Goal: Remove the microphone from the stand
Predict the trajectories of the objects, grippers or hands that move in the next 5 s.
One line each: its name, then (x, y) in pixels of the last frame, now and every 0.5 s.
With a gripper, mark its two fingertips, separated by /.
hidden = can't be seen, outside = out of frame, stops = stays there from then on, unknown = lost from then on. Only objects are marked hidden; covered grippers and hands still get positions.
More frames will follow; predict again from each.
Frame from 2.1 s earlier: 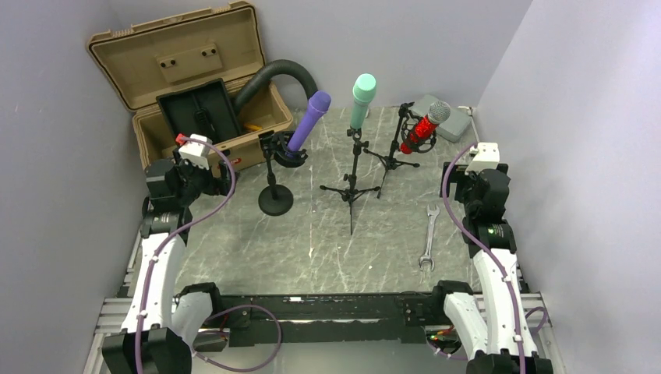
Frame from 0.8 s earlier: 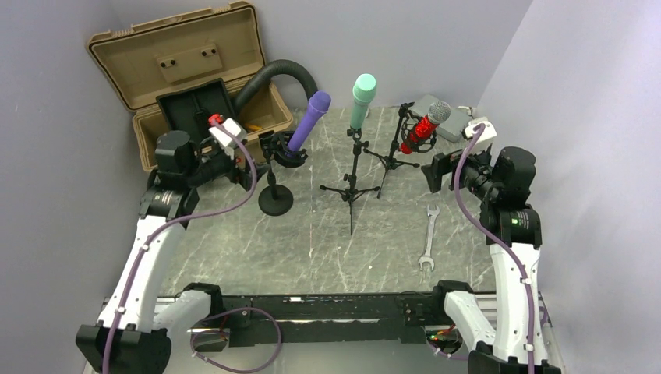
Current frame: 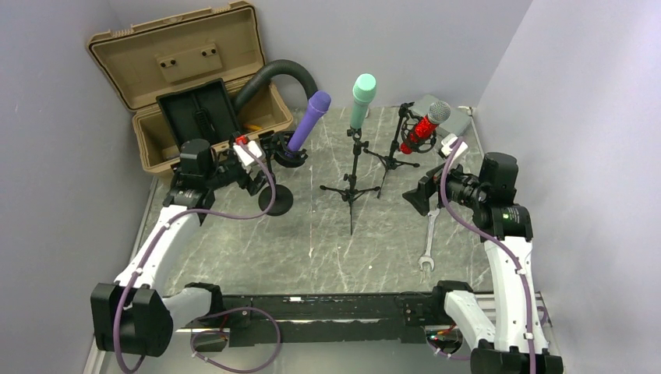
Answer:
purple microphone: (309, 121) (309, 121) (319, 143) (319, 160) (325, 169) (334, 177) (333, 174) (333, 173) (338, 170) (338, 165) (328, 162)
black round-base microphone stand: (279, 174) (279, 174) (279, 177) (282, 192) (291, 207) (296, 212) stops
robot's left gripper: (259, 149)/(274, 174) (268, 150)/(277, 164) (278, 164)/(279, 166) (280, 183)/(280, 184) (292, 199)/(293, 200) (297, 201)/(297, 202) (298, 202)/(299, 204) (298, 204)/(299, 206) (292, 196)/(298, 219) (272, 172)/(281, 205) (294, 145)/(302, 180)
robot's right gripper: (403, 194)/(426, 174) (387, 202)/(406, 179) (378, 209)/(395, 183) (355, 203)/(366, 174) (341, 196)/(346, 166) (328, 192)/(330, 163) (320, 188)/(321, 173) (325, 184)/(325, 172) (330, 180)/(331, 167) (331, 174)/(332, 160) (317, 171)/(317, 158)

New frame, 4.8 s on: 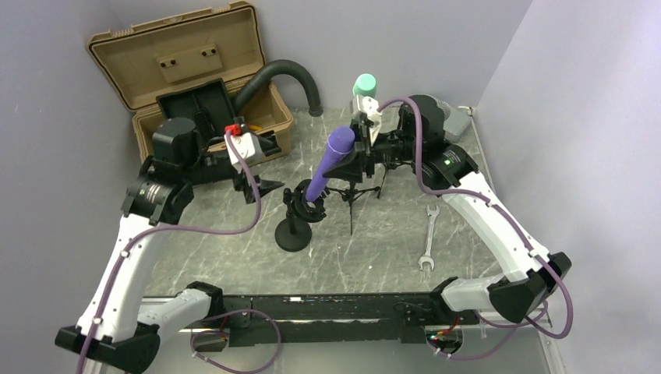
purple microphone: (330, 163) (323, 160) (323, 158) (282, 142) (258, 162) (249, 200) (253, 206) (256, 213) (258, 218) (265, 220) (265, 220)
robot's left gripper: (274, 145)/(285, 182) (314, 150)/(319, 184) (326, 174)/(326, 184) (293, 160)/(296, 170) (253, 186)/(261, 190) (248, 215)/(256, 216) (255, 231)/(262, 230) (259, 233)/(266, 231) (253, 233)/(263, 230) (246, 229)/(267, 227) (248, 190)/(267, 209)
robot's right gripper: (322, 173)/(322, 160) (315, 171)/(314, 158) (315, 168)/(314, 155) (316, 177)/(316, 143) (326, 177)/(329, 140) (325, 180)/(330, 147) (324, 179)/(329, 146) (323, 178)/(328, 147) (322, 179)/(328, 148) (323, 180)/(329, 148) (331, 194)/(333, 160)

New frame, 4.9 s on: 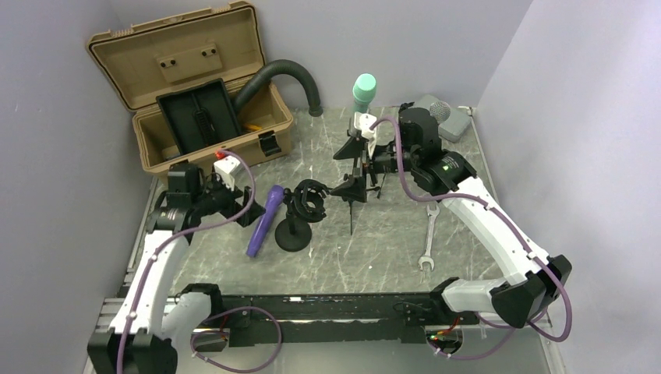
black round-base microphone stand: (297, 215) (297, 215) (300, 211) (298, 190) (293, 168) (289, 162) (285, 162) (282, 160) stops
robot's left gripper: (244, 194)/(265, 210) (283, 188)/(291, 214) (297, 193)/(299, 203) (301, 190)/(301, 190) (275, 139)/(276, 139) (272, 139)/(272, 140) (268, 144)/(268, 144) (262, 144)/(262, 144) (260, 138)/(260, 138) (260, 135)/(262, 150) (270, 146)/(275, 174)
robot's right gripper: (330, 192)/(333, 158) (334, 197)/(335, 163) (336, 204)/(337, 170) (336, 203)/(338, 168) (329, 190)/(328, 154) (291, 197)/(291, 170) (288, 193)/(288, 173) (289, 201)/(289, 178) (285, 195)/(285, 183) (287, 198)/(287, 194) (286, 197)/(285, 193)

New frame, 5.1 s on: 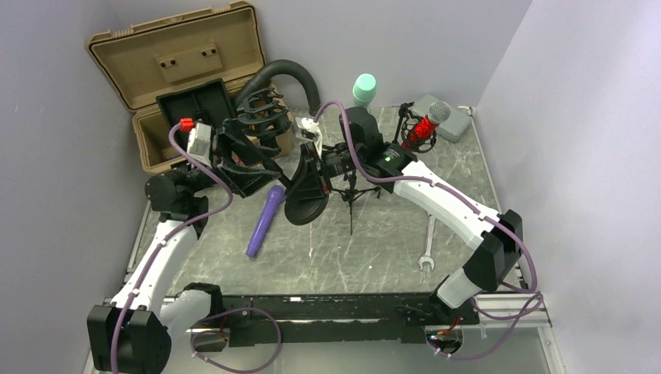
robot's left gripper: (278, 152)/(280, 172) (286, 144)/(287, 147) (271, 138)/(286, 149) (266, 152)/(277, 178) (223, 137)/(248, 176) (223, 99)/(247, 141) (260, 130)/(273, 169) (239, 138)/(260, 177) (262, 157)/(275, 191) (248, 136)/(265, 180) (278, 152)/(288, 182)
robot's right gripper: (285, 198)/(284, 194) (286, 181)/(287, 177) (279, 189)/(280, 184) (288, 189)/(288, 185) (292, 191)/(292, 187) (292, 194)/(292, 190) (293, 196)/(293, 192) (291, 185)/(291, 180) stops

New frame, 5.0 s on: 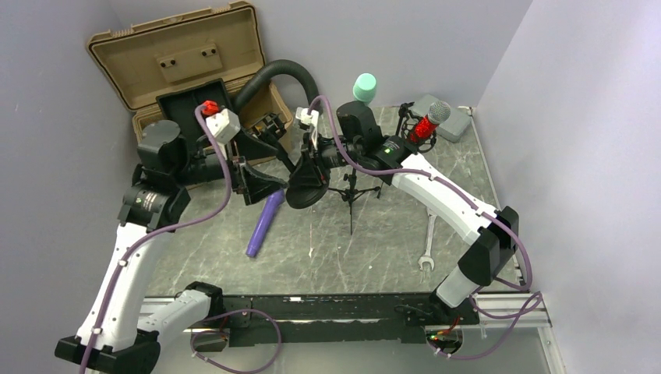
black round-base microphone stand: (282, 162) (285, 160) (288, 158) (289, 156) (290, 154) (291, 150) (296, 148) (302, 148) (304, 151) (308, 159) (308, 159)
robot's left gripper: (278, 152)/(288, 182) (269, 149)/(284, 171) (278, 145)/(291, 159) (294, 149)/(297, 154) (293, 148)/(297, 153) (289, 141)/(294, 145) (301, 142)/(305, 147) (306, 147)/(311, 151) (308, 147)/(313, 152) (313, 157)/(317, 162) (310, 156)/(314, 160)
robot's right gripper: (288, 182)/(289, 178) (288, 182)/(288, 178) (287, 182)/(288, 178) (287, 180)/(288, 176) (287, 183)/(289, 172) (295, 190)/(298, 167) (325, 187)/(326, 161) (337, 193)/(336, 164) (342, 192)/(341, 165) (346, 196)/(345, 167) (348, 194)/(349, 165)

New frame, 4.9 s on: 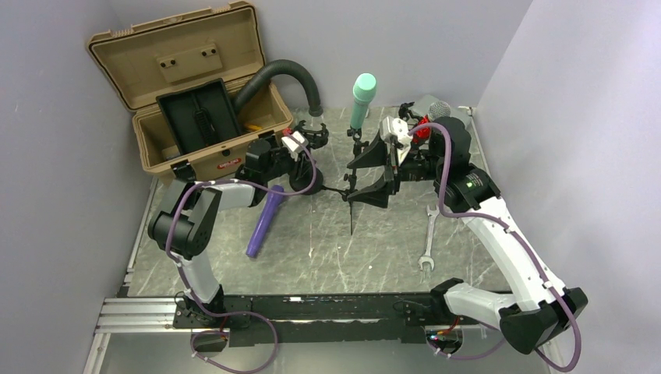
mint green microphone: (362, 101) (362, 101) (362, 101) (362, 101) (362, 101) (362, 101) (362, 101) (362, 100) (362, 97) (362, 108) (362, 121)
black tripod microphone stand: (352, 182) (352, 182) (352, 182) (352, 182) (352, 182) (352, 182) (352, 182) (352, 182) (352, 181) (352, 190) (351, 202)
robot's left gripper: (311, 156)/(315, 161) (301, 156)/(306, 161) (303, 157)/(309, 162) (296, 148)/(313, 167) (277, 136)/(297, 159) (279, 140)/(299, 163) (287, 137)/(305, 158) (287, 138)/(305, 159) (287, 136)/(305, 157) (296, 125)/(312, 149) (321, 120)/(331, 152)
robot's right gripper: (348, 196)/(347, 166) (351, 182)/(357, 154) (356, 179)/(366, 158) (356, 180)/(366, 162) (351, 172)/(359, 160) (350, 169)/(357, 160) (349, 171)/(359, 158) (351, 162)/(362, 148) (347, 159)/(352, 153) (348, 163)/(349, 161) (347, 181)/(348, 178)

